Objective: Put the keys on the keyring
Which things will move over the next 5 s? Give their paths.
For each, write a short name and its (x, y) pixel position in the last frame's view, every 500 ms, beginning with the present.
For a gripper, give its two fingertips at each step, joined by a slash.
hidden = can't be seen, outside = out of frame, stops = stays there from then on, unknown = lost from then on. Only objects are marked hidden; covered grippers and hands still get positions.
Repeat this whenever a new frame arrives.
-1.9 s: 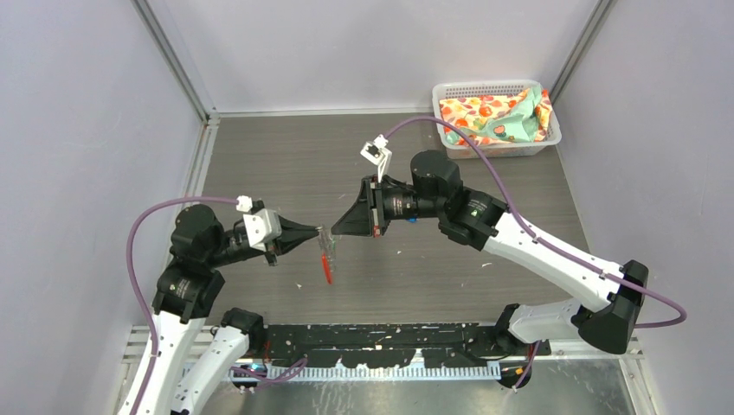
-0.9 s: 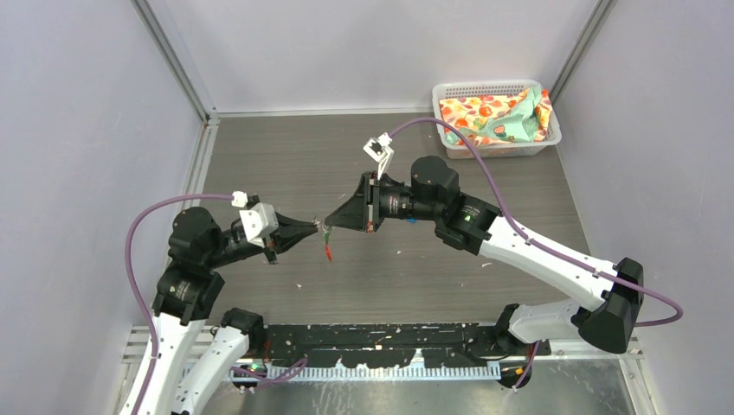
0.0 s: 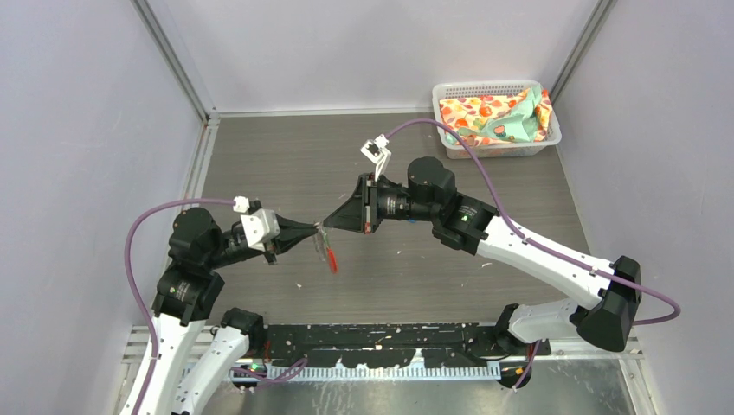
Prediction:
robot's right gripper: (326, 222)/(326, 222) (326, 221)/(326, 221) (324, 224)/(324, 224) (321, 230)/(321, 230) (317, 234)/(317, 234) (328, 233)/(328, 233) stops

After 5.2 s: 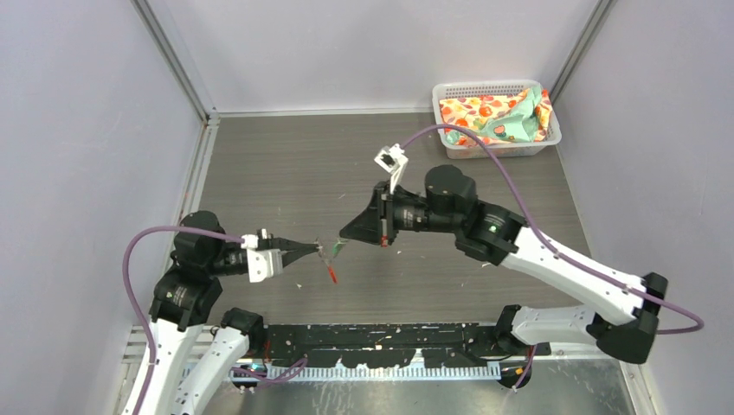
keyring with red-tipped metal tag: (328, 263) (322, 276) (319, 285) (324, 258) (328, 240) (324, 263) (327, 260) (328, 259) (329, 257) (333, 286) (334, 269)
key with green tag: (338, 248) (368, 252) (361, 259) (359, 250) (354, 240) (341, 231) (351, 234) (365, 258) (375, 264) stops
robot's left gripper: (318, 246)/(318, 247) (315, 257)/(315, 259) (312, 265)/(312, 266) (310, 268)/(310, 269) (320, 223)/(320, 225) (318, 231)/(319, 232) (321, 239)/(321, 240) (320, 248)/(320, 249) (321, 254)/(321, 255) (325, 259)/(325, 261) (328, 257)/(328, 258)
robot's right gripper: (342, 233)/(342, 233) (366, 238)/(366, 238) (361, 244)/(361, 244) (358, 241)/(358, 241) (354, 224)/(354, 224) (338, 219)/(338, 219) (352, 219)/(352, 219) (368, 255)/(368, 255) (370, 255)/(384, 250) (361, 216)/(369, 199) (343, 252)/(345, 234)

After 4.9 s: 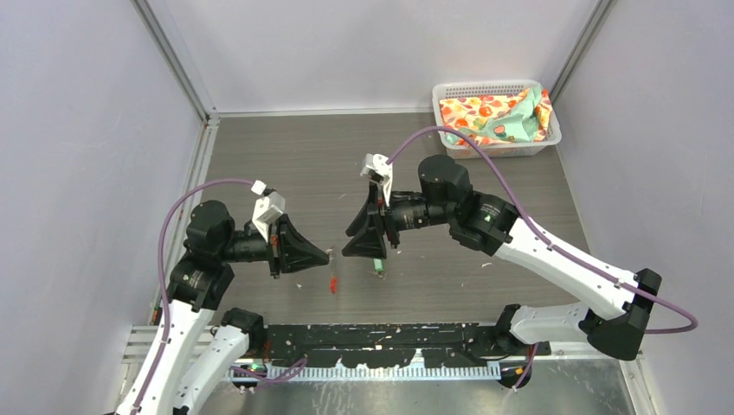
keyring with red-tipped metal tag: (334, 271) (337, 263) (334, 279) (335, 287) (336, 274) (330, 271) (332, 270) (336, 278) (336, 273) (330, 269) (326, 268)
robot's left gripper: (328, 257)/(328, 258) (329, 258)/(329, 259) (329, 258)/(329, 259) (329, 256)/(329, 258) (329, 255)/(328, 262) (329, 247)/(329, 259) (327, 245)/(327, 251) (327, 246)/(327, 252) (326, 240)/(326, 245) (325, 235)/(326, 239) (322, 231)/(326, 247)
robot's right gripper: (344, 250)/(347, 232) (336, 259)/(337, 244) (330, 255)/(330, 251) (330, 252)/(330, 252) (329, 246)/(329, 246) (327, 246)/(327, 246) (330, 246)/(330, 246) (330, 246)/(330, 246) (327, 242)/(327, 242) stops

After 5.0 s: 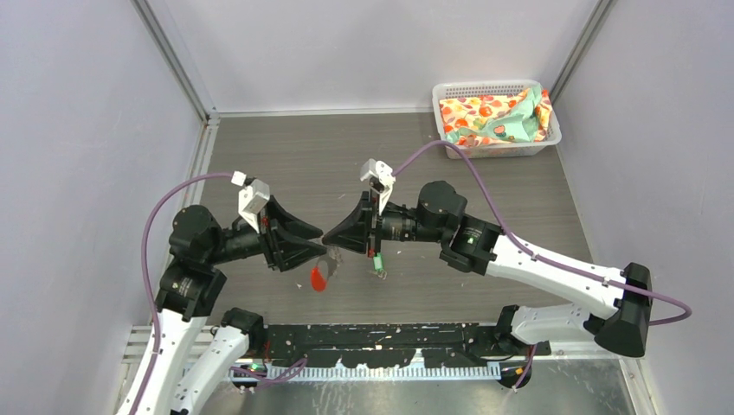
robot's right gripper: (324, 238)/(324, 238) (328, 239)/(328, 239) (327, 242)/(327, 242) (322, 244)/(322, 244) (321, 244)/(321, 244) (321, 244)/(321, 244) (321, 247)/(322, 238) (372, 235)/(387, 217) (382, 281)/(401, 267) (375, 276)/(387, 266) (374, 276)/(383, 268)

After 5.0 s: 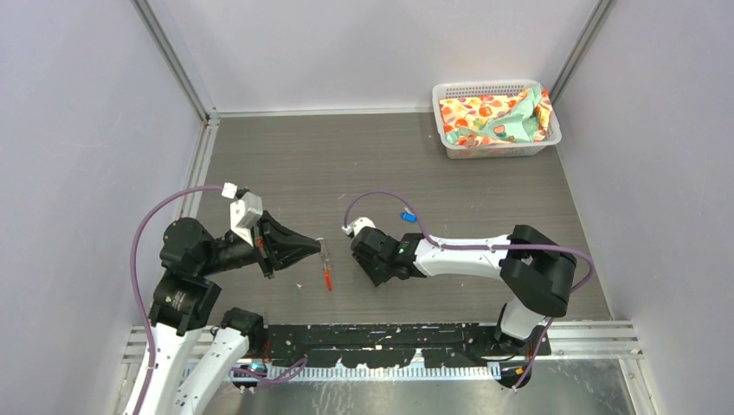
key with green tag: hidden hidden (373, 269) (376, 265) (367, 272) (341, 269) (329, 268) (328, 262) stops
robot's left gripper: (319, 242)/(320, 243) (318, 243)/(318, 244) (317, 244)/(318, 245) (319, 248)/(319, 249) (321, 258)/(321, 259) (322, 249)/(322, 251) stops
robot's right gripper: (374, 276)/(383, 268) (376, 276)/(381, 272) (378, 269)/(378, 269) (381, 257)/(381, 257) (375, 267)/(375, 267) (345, 267)/(345, 267) (332, 263)/(332, 263) (333, 254)/(333, 254) stops

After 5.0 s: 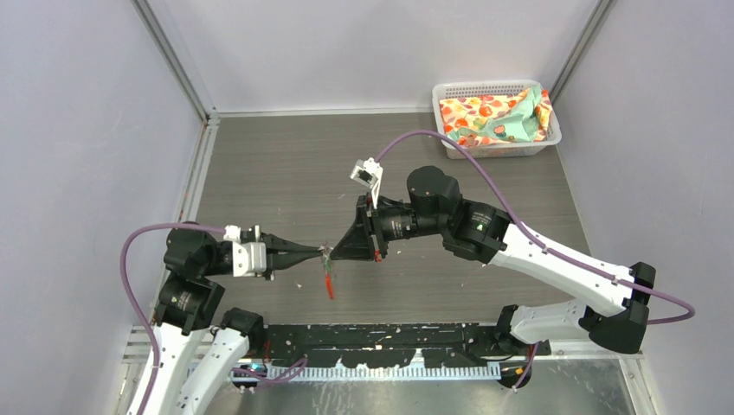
keyring with red-tipped metal tag: (329, 271) (330, 267) (328, 268) (327, 269) (326, 269) (326, 268) (325, 266) (325, 265) (325, 259) (328, 250) (323, 248)
key with green tag: (327, 260) (328, 260) (327, 261) (327, 261) (327, 261) (327, 260) (328, 258) (332, 256) (335, 252) (333, 243) (330, 238)
robot's left gripper: (322, 250)/(322, 251) (322, 252)/(322, 254) (322, 250)/(322, 252) (322, 249)/(322, 250) (322, 247)/(322, 249) (322, 246)/(322, 248) (323, 241)/(323, 243) (323, 240)/(323, 241) (322, 236)/(323, 237) (321, 227)/(322, 229) (318, 222)/(318, 223)
robot's right gripper: (332, 253)/(332, 253) (332, 253)/(332, 253) (329, 252)/(329, 252) (325, 253)/(325, 253) (326, 254)/(326, 254) (325, 253)/(325, 253) (313, 252)/(315, 249) (316, 249)/(319, 244) (326, 246)/(330, 239) (352, 224)/(356, 214) (339, 220)/(342, 209)

